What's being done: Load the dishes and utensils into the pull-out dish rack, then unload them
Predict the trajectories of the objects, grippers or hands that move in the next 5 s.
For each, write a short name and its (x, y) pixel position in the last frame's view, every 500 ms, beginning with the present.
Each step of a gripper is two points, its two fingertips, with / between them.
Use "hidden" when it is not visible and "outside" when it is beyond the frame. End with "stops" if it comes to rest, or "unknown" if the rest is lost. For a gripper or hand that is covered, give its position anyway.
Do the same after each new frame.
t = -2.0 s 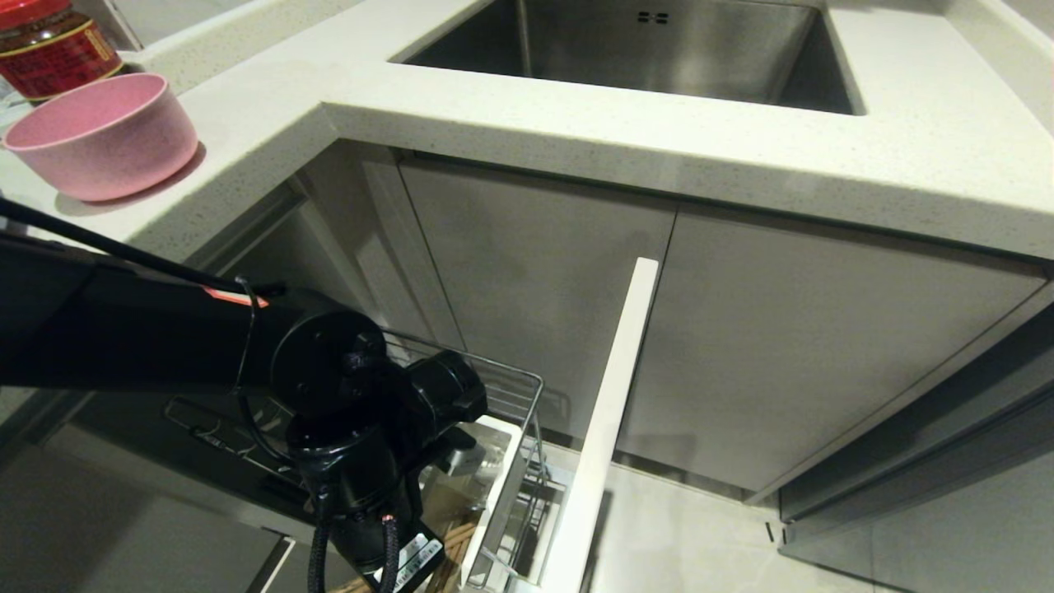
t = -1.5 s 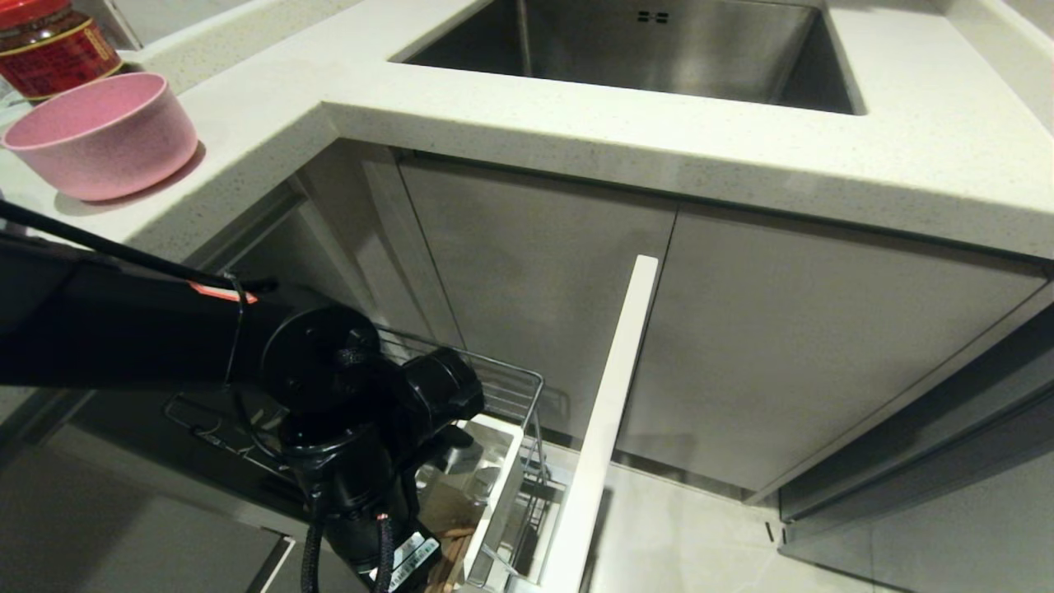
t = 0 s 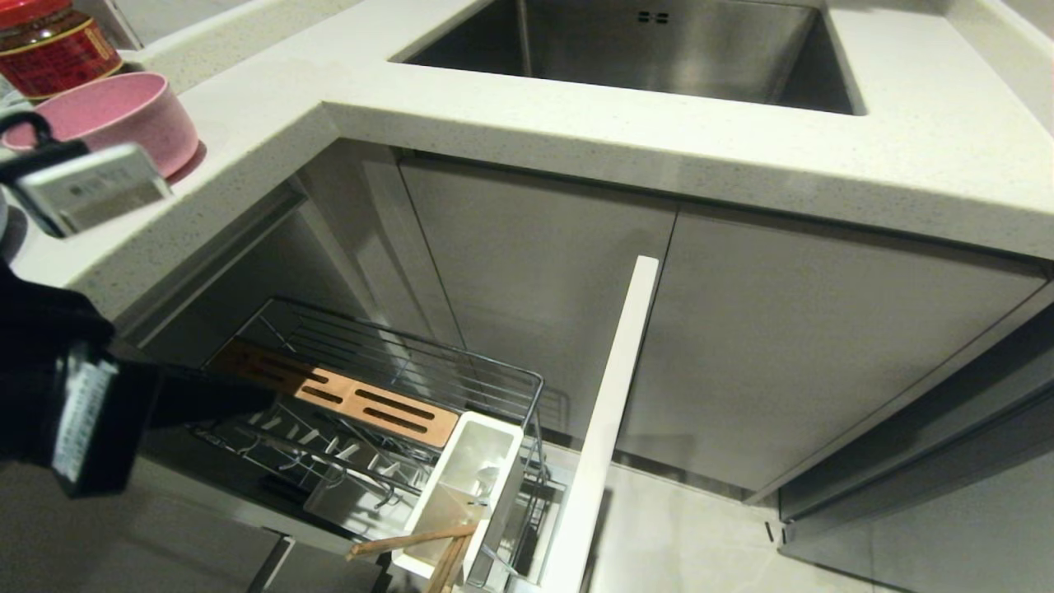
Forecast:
robot's left gripper: (261, 391)/(262, 392) (57, 181)/(59, 181) outside outside outside outside outside outside outside outside outside

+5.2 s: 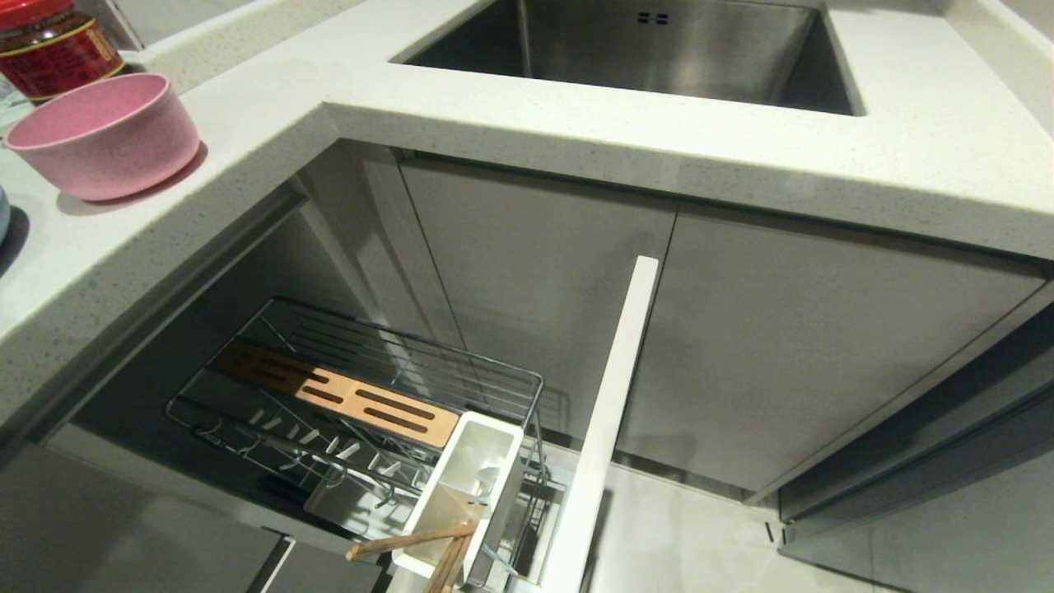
metal fork: hidden hidden hidden hidden hidden (141, 310) (252, 429) (317, 454) (373, 467) (420, 478) (437, 482)
robot's left gripper: outside outside outside outside outside (245, 343)/(246, 342) (313, 430)/(315, 430) (365, 472)/(367, 472) (407, 489)/(409, 489) (442, 488)/(444, 488) (463, 486)/(465, 486)

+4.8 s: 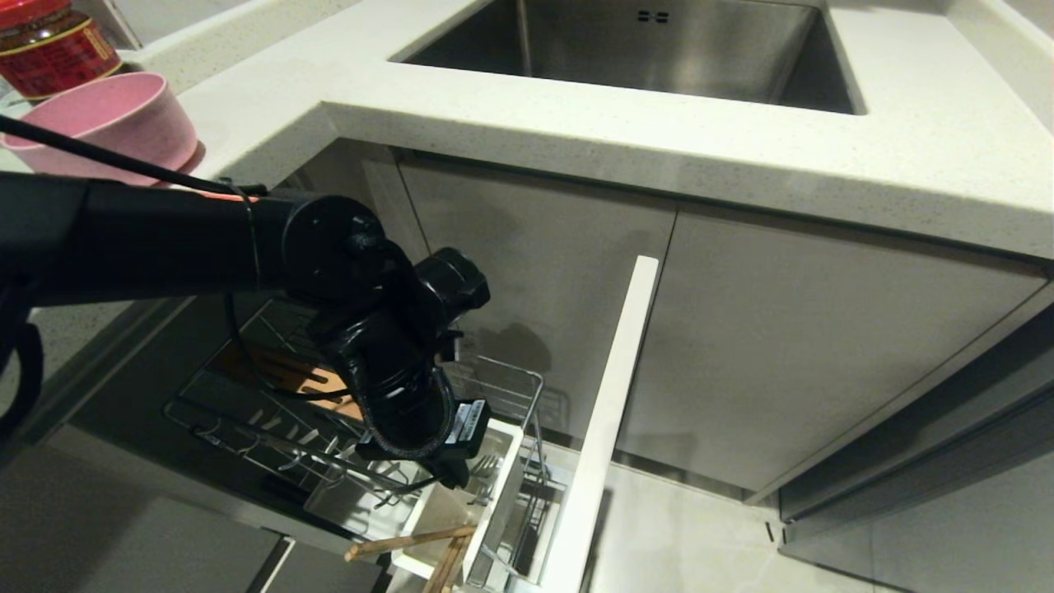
robot's left gripper: (457, 486)/(459, 486) (467, 485)/(468, 485) (465, 482)/(467, 482) (439, 477)/(490, 475) (417, 463)/(494, 459) (399, 408)/(412, 407) (281, 286)/(283, 286) (124, 110)/(126, 110) (60, 39)/(63, 39) (66, 43)/(159, 39) (102, 96)/(227, 101)

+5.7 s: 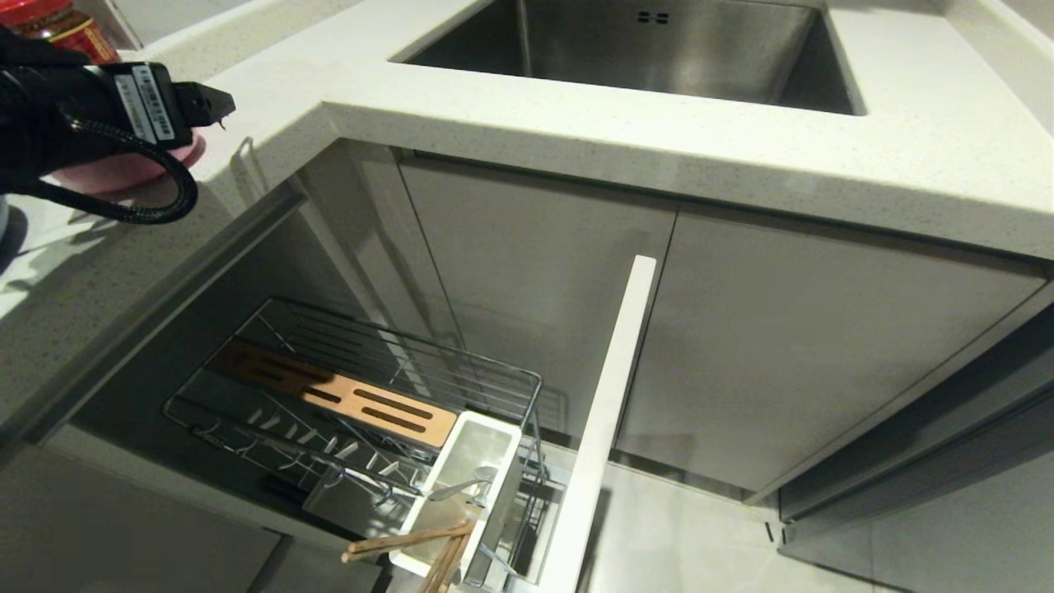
pink bowl: (104, 133) (115, 116) (84, 114) (15, 41) (25, 9) (145, 71) (304, 194) (392, 283) (428, 312) (451, 336) (454, 337)
robot's left gripper: (93, 103)/(232, 108) (143, 117)/(205, 119) (158, 109)/(165, 109) outside outside outside (346, 146)/(348, 140) (408, 228)/(409, 224) (436, 257)/(437, 253) (459, 287)/(460, 284) (461, 294)/(462, 292)

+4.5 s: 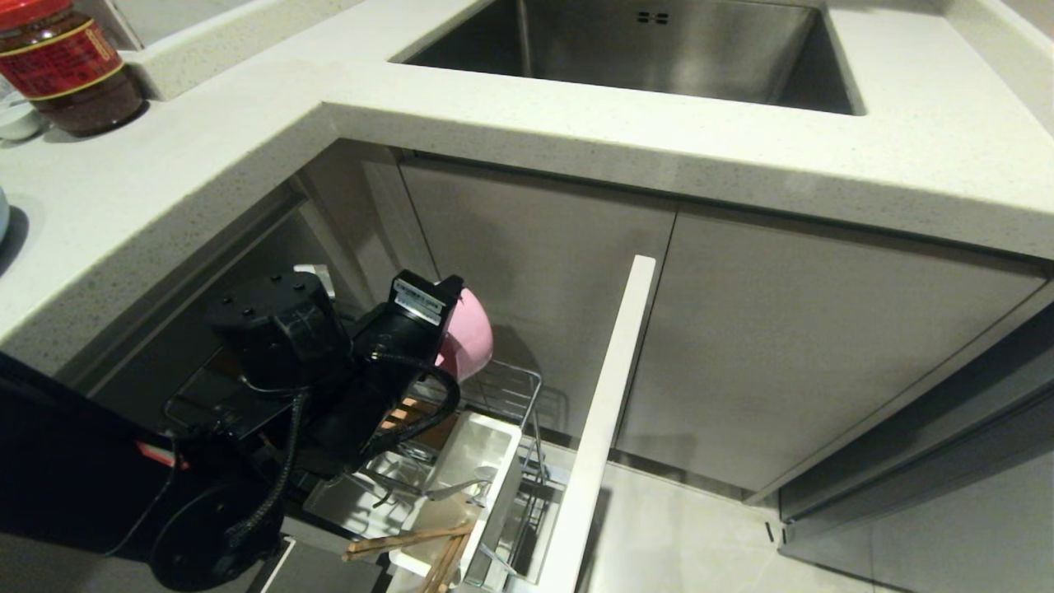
pink bowl: (451, 336) (454, 337) (451, 331) (444, 341) (443, 344) (450, 337) (451, 352) (450, 358) stops
robot's left gripper: (459, 287)/(460, 284) (462, 294)/(463, 292) (463, 303)/(464, 301) (468, 322)/(470, 319) (463, 309)/(464, 306) (454, 292)/(454, 289) (457, 312)/(458, 309) (458, 319)/(458, 316) (445, 324)/(446, 322) stops

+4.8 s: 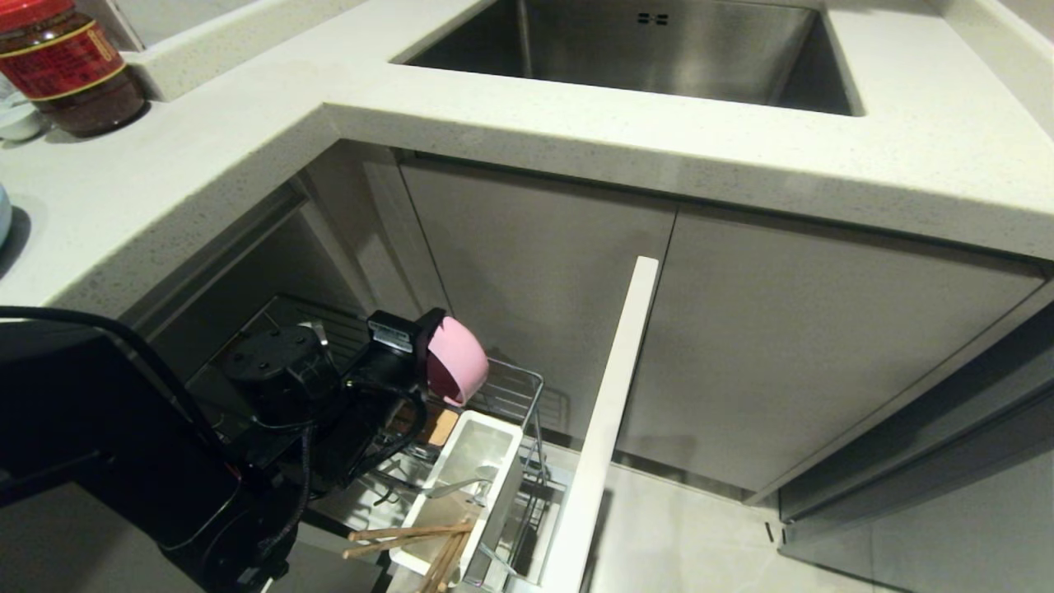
robot's left gripper: (443, 324)/(443, 321) (445, 333)/(445, 331) (442, 344)/(445, 317) (424, 350)/(429, 295) (396, 383)/(410, 320) (381, 300)/(382, 298) (255, 122)/(256, 121) (4, 80)/(7, 79) outside outside outside/(29, 164)

